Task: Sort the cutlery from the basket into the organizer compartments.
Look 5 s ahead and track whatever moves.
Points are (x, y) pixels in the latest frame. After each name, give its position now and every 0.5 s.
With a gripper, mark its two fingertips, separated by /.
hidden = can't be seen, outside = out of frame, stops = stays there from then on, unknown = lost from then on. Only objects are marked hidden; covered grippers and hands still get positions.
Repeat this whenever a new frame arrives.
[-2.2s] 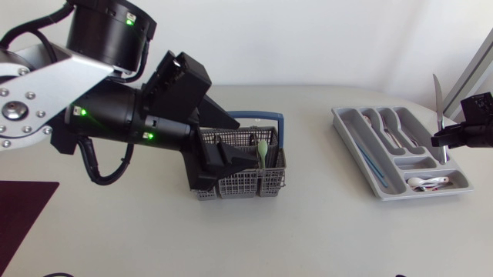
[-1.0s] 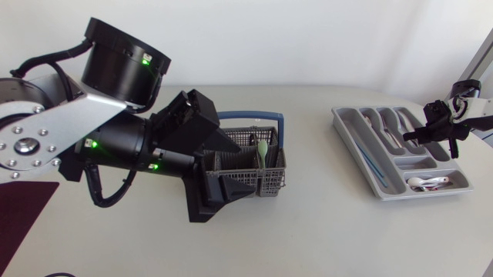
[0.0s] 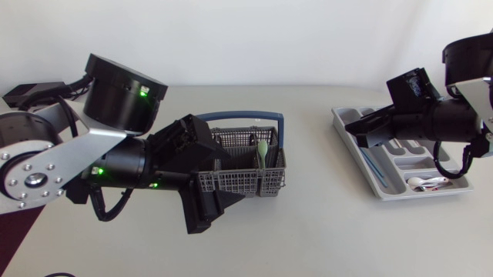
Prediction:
green plastic spoon: (263, 160) (263, 160) (263, 160) (266, 161) (268, 162) (269, 162) (269, 162) (269, 162) (269, 161) (269, 160) (279, 158)
robot's left gripper: (230, 163)/(243, 207) (224, 163)/(237, 206) (218, 166)/(229, 202) (226, 178)/(234, 213) (240, 179)/(248, 216) (239, 168)/(249, 206) (236, 166)/(247, 205) stops
robot's right gripper: (344, 130)/(361, 123) (291, 149)/(306, 141) (277, 159)/(292, 150) (278, 159)/(292, 151) (278, 160)/(293, 151) (268, 160)/(282, 152) (263, 160)/(276, 153) (260, 158)/(273, 151) (261, 154)/(269, 150) (260, 148)/(262, 148) (264, 147)/(264, 147)

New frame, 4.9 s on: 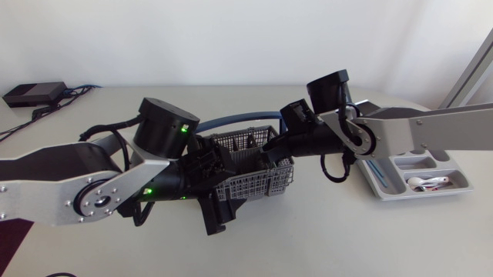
green plastic spoon: (269, 159) (321, 152) (372, 145) (417, 143) (436, 163) (435, 171) (433, 176) (432, 181) stops
robot's left gripper: (233, 169)/(244, 208) (233, 167)/(244, 206) (230, 161)/(242, 201) (226, 162)/(238, 202) (219, 160)/(232, 201) (217, 159)/(232, 200) (214, 154)/(229, 196) (204, 150)/(221, 193) (183, 144)/(202, 183) (163, 158)/(181, 184) (184, 185)/(190, 195)
robot's right gripper: (264, 149)/(264, 149) (276, 120)/(276, 120) (347, 95)/(347, 95) (419, 128)/(419, 128) (443, 159)/(443, 159) (445, 163)/(445, 163) (424, 182)/(427, 180) (424, 187)/(439, 170) (431, 163)/(457, 142) (335, 156)/(355, 138) (298, 161)/(305, 155)

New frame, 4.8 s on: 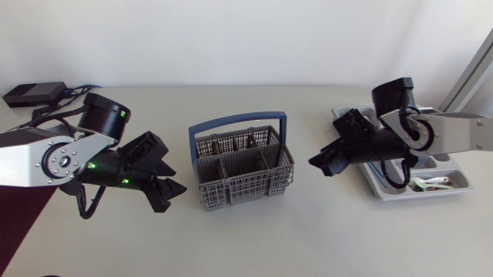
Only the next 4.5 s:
gray cutlery basket with blue handle: (241, 162) (241, 158) (238, 146) (235, 143) stops
robot's left gripper: (175, 179)/(186, 196) (193, 175)/(197, 180) (195, 155)/(198, 158) (191, 151)/(194, 154) (176, 150)/(179, 153) (131, 132)/(152, 148) (89, 117)/(122, 134) (57, 117)/(100, 132) (57, 146)/(101, 156) (64, 171)/(107, 174)
robot's right gripper: (308, 163)/(322, 153) (288, 161)/(291, 158) (283, 153)/(284, 152) (279, 151)/(281, 150) (293, 154)/(299, 150) (333, 141)/(360, 126) (378, 138)/(417, 123) (397, 147)/(445, 132) (396, 160)/(445, 152) (388, 171)/(432, 170)

